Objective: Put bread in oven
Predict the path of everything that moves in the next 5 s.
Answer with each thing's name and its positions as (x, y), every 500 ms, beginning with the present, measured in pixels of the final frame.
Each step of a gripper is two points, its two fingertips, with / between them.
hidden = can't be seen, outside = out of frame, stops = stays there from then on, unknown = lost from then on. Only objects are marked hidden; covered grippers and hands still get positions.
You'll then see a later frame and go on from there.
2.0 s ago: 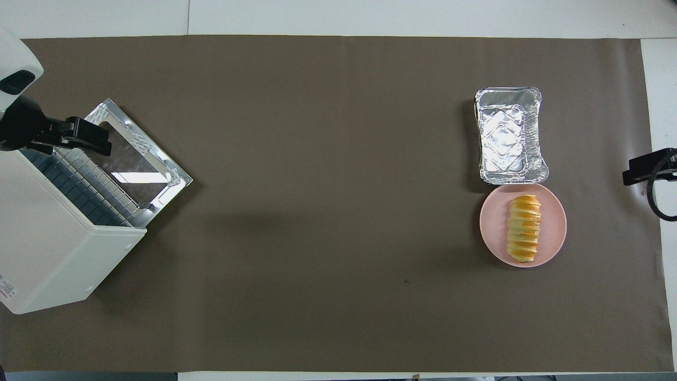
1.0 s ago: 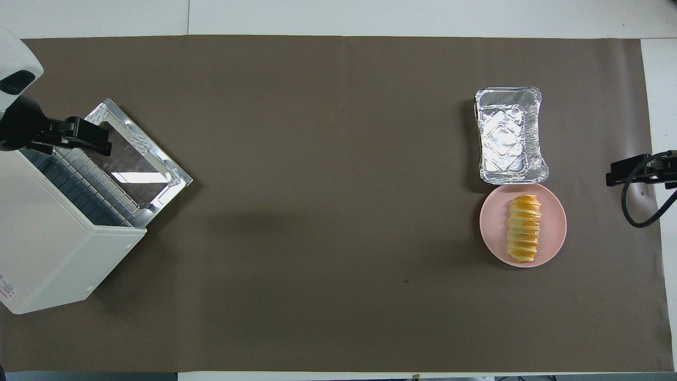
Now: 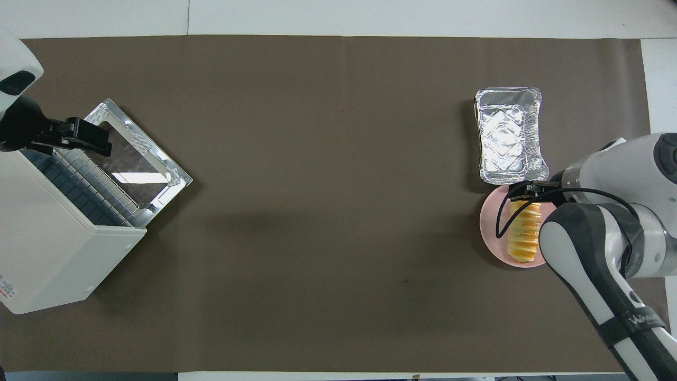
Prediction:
ridged yellow bread loaf: (524, 228) (524, 228) (523, 227) (524, 224) (545, 204) (558, 160) (541, 126) (508, 118) (505, 129) (500, 134) (499, 134)
robot's right gripper: (554, 200)/(513, 196) (543, 210)/(504, 207) (544, 223)/(507, 221) (531, 224)/(518, 224) (551, 218)/(537, 217) (575, 154)/(560, 153) (558, 110)/(543, 109) (518, 113)/(503, 114) (517, 129)/(502, 130) (534, 126)/(497, 126) (563, 118)/(525, 118)

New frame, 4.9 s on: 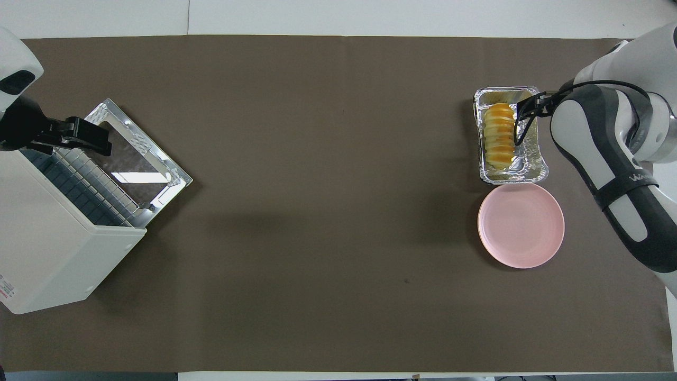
ridged yellow bread loaf: (499, 134) (499, 134) (499, 134) (502, 134) (472, 111) (423, 112) (373, 122) (323, 132) (315, 136) stops
aluminium foil tray: (510, 134) (510, 134) (510, 134) (513, 134) (481, 110) (430, 111) (378, 122) (326, 133) (317, 137) stops
robot's right gripper: (559, 116)/(520, 116) (563, 133)/(526, 132) (548, 135)/(529, 135) (538, 133)/(538, 133) (512, 112)/(512, 112) (438, 101)/(437, 101) (369, 122)/(369, 122) (346, 138)/(345, 138) (352, 144)/(335, 141) (409, 123)/(368, 115) (549, 123)/(497, 121)

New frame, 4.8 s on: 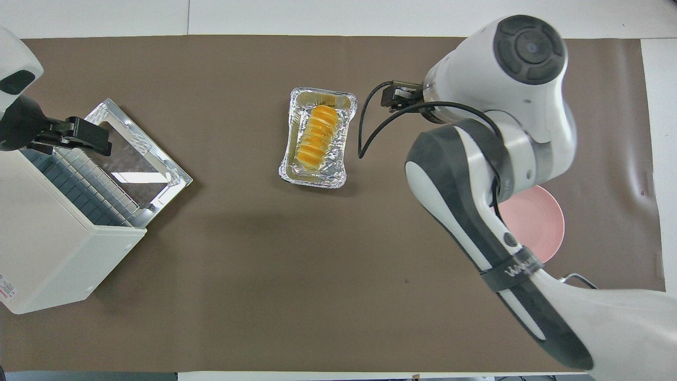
robot's left gripper: (104, 148)/(49, 148) (104, 148)/(49, 148) (142, 149)/(87, 150) (220, 136)/(166, 133) (316, 136)/(268, 125) (371, 159)/(325, 150) (369, 151)/(327, 144) (371, 151)/(333, 145) (375, 151)/(337, 145) (370, 154)/(338, 150) (364, 155)/(340, 152)
robot's right gripper: (502, 120)/(453, 115) (616, 143)/(562, 145) (645, 169)/(590, 169) (656, 174)/(600, 171) (663, 173)/(606, 171) stops

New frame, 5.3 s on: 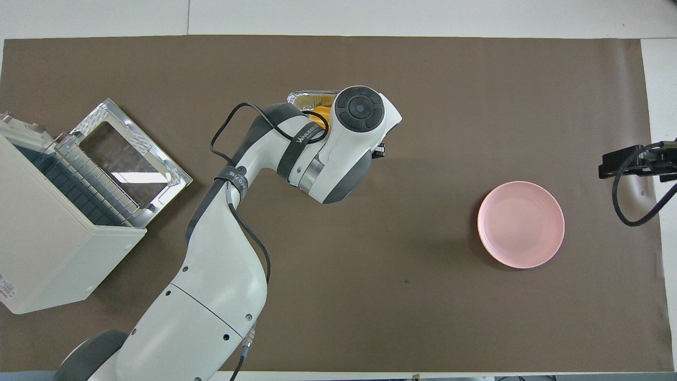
ridged yellow bread loaf: (315, 138) (313, 136) (285, 123) (233, 133) (201, 134) (144, 136) (118, 137) (101, 144) (84, 148) (75, 153) (87, 158)
aluminium foil tray: (317, 140) (316, 138) (289, 127) (238, 130) (203, 128) (141, 127) (115, 130) (97, 138) (79, 143) (70, 149) (81, 153)
robot's left gripper: (356, 154)/(344, 153) (347, 151)/(346, 152) (320, 132)/(319, 132) (274, 127)/(274, 128) (214, 118)/(214, 118) (172, 112)/(171, 112) (148, 116)/(147, 117) (132, 128)/(131, 128) (112, 135)/(111, 136) (110, 139)/(109, 139) (123, 142)/(122, 142)

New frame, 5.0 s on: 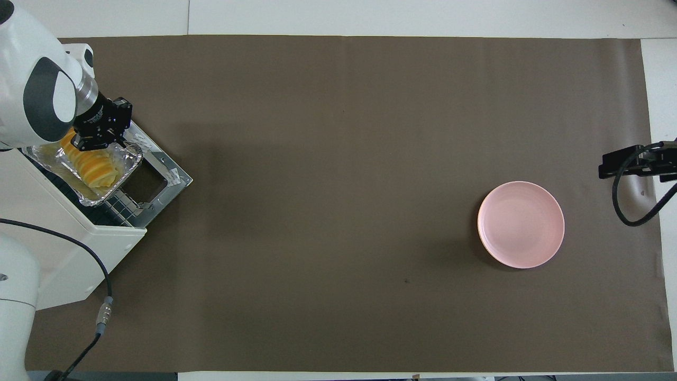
ridged yellow bread loaf: (88, 159) (68, 173) (66, 179) (66, 185) (66, 186) (71, 187) stops
aluminium foil tray: (81, 153) (64, 170) (62, 176) (62, 184) (63, 185) (69, 185) stops
robot's left gripper: (123, 142)/(122, 142) (99, 152)/(99, 153) (91, 162)/(91, 162) (97, 171)/(97, 171) (100, 172)/(99, 172) (100, 167)/(93, 173) (93, 148)/(70, 165) (101, 128)/(61, 156) (95, 116)/(47, 141) (101, 117)/(51, 140) (90, 120)/(39, 142)

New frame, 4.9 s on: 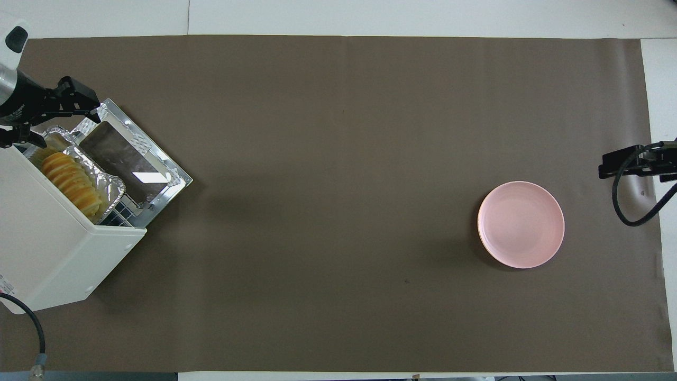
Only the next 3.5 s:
robot's left gripper: (93, 117)/(42, 140) (62, 144)/(6, 160) (39, 165)/outside (39, 182)/outside (46, 177)/outside (43, 176)/outside (47, 173)/outside unknown

